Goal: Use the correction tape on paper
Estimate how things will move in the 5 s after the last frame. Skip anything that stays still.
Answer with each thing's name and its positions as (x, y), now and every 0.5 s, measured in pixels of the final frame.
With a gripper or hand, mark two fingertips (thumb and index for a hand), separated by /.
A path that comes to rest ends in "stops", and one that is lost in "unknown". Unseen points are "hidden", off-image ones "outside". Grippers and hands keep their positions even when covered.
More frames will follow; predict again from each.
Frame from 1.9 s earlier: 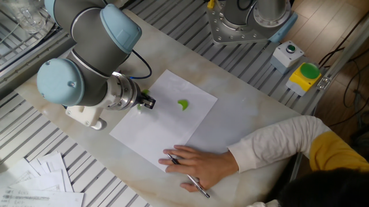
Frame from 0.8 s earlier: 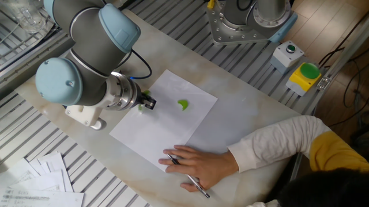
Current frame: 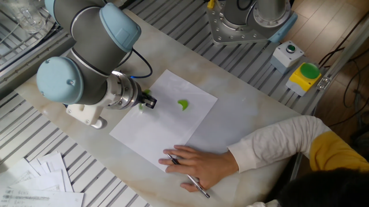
black and clear pen: (189, 176) (189, 176) (189, 176) (189, 171) (180, 139) (146, 99) (144, 101) (144, 101) (145, 100) (147, 100) (149, 99)
human hand: (180, 185)/(165, 170) (180, 185)/(165, 170) (180, 185)/(165, 170) (178, 179)/(165, 163) (162, 150)/(155, 122) (122, 116)/(127, 79) (120, 113)/(126, 79) (120, 112)/(127, 79) (121, 110)/(128, 78) (123, 110)/(130, 77) (125, 109)/(132, 76)

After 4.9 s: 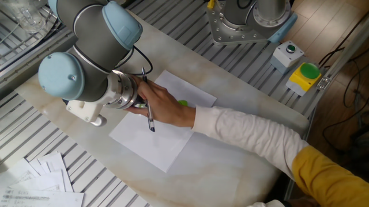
green correction tape dispenser: (143, 101) (143, 101) (144, 101) (145, 100) (145, 101) (143, 102) (140, 103) (137, 104) (135, 104) hidden hidden
black and clear pen: (149, 99) (149, 99) (152, 100) (153, 99) (151, 99) (148, 101) (145, 102) (142, 103) (135, 105) (130, 106) (131, 105)
human hand: (125, 109)/(132, 76) (126, 109)/(133, 76) (128, 108)/(135, 76) (130, 107)/(136, 76) (128, 108)/(134, 76) (123, 112)/(130, 76) (117, 116)/(125, 76) (112, 121)/(119, 76) (104, 120)/(112, 78) (100, 116)/(109, 81) (101, 115)/(110, 79)
gripper: (146, 99)/(146, 99) (147, 98)/(146, 98) (148, 98)/(148, 98) (149, 96)/(149, 96) (148, 96)/(148, 96) (141, 100)/(141, 100) (140, 103)/(140, 103) (142, 101)/(142, 101) stops

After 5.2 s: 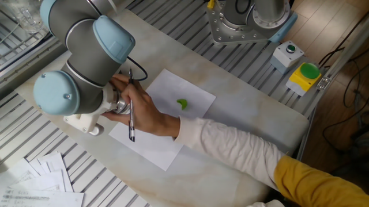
green correction tape dispenser: hidden hidden hidden hidden (121, 126) (117, 134) (115, 138) (111, 146) (107, 154) (106, 158) (106, 158)
black and clear pen: (131, 105) (132, 103) (132, 102) (159, 117) (206, 150) (237, 182) (231, 178) (215, 179) (157, 187) (130, 186) (131, 186)
human hand: (101, 114)/(111, 79) (101, 113)/(110, 78) (101, 112)/(110, 77) (138, 130)/(138, 89) (198, 165)/(188, 125) (224, 194)/(221, 182) (216, 191)/(217, 184) (202, 190)/(196, 180) (150, 189)/(121, 168) (128, 190)/(102, 165) (129, 191)/(103, 166)
gripper: (142, 99)/(142, 99) (144, 97)/(143, 97) (144, 96)/(143, 96) (137, 107)/(137, 107) (127, 121)/(127, 120) (124, 127)/(123, 126) (121, 132)/(119, 131) (118, 140)/(116, 139) (114, 151)/(112, 150) (114, 155)/(109, 154) (116, 157)/(108, 154)

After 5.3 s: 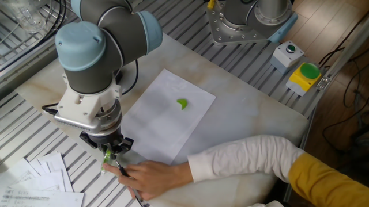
green correction tape dispenser: (107, 158) (109, 158) (111, 157) (112, 155) (117, 141) (127, 121) (134, 108) (139, 103) stops
black and clear pen: (131, 186) (129, 181) (128, 178) (147, 180) (220, 184) (206, 172) (200, 167) stops
human hand: (129, 191)/(103, 166) (129, 191)/(104, 168) (129, 191)/(106, 169) (147, 192)/(123, 171) (211, 194)/(189, 180) (197, 184)/(174, 163) (192, 181)/(168, 156) stops
gripper: (116, 157)/(108, 155) (119, 158)/(109, 155) (117, 158)/(113, 157) (116, 155)/(116, 155) (121, 138)/(120, 138) (133, 113)/(133, 113) (140, 103)/(140, 103) (143, 100)/(143, 99) stops

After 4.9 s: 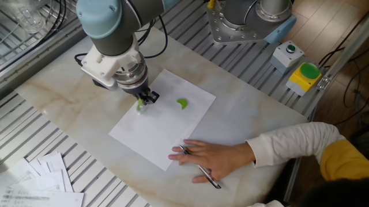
green correction tape dispenser: (140, 104) (140, 105) (140, 105) (141, 105) (141, 105) (141, 104) (141, 103) (141, 103) (142, 102) (144, 97) (146, 93)
gripper: (145, 101)/(144, 101) (144, 102)/(144, 102) (145, 102)/(144, 102) (146, 101)/(146, 101) (146, 99)/(146, 99) (147, 97)/(147, 97) (148, 96)/(148, 96) (150, 94)/(149, 94) (150, 93)/(150, 93) (151, 91)/(151, 91) (152, 89)/(151, 89)

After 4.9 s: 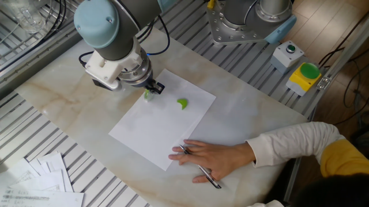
green correction tape dispenser: (147, 93) (142, 91) (139, 95) (135, 102) stops
gripper: (152, 89)/(151, 89) (148, 87)/(148, 87) (142, 91)/(142, 91) (140, 99)/(140, 99) (140, 101)/(140, 101) (141, 101)/(141, 101) (142, 101)/(141, 101) (143, 100)/(143, 99) (144, 97)/(144, 97) (145, 96)/(145, 96) (146, 94)/(146, 94)

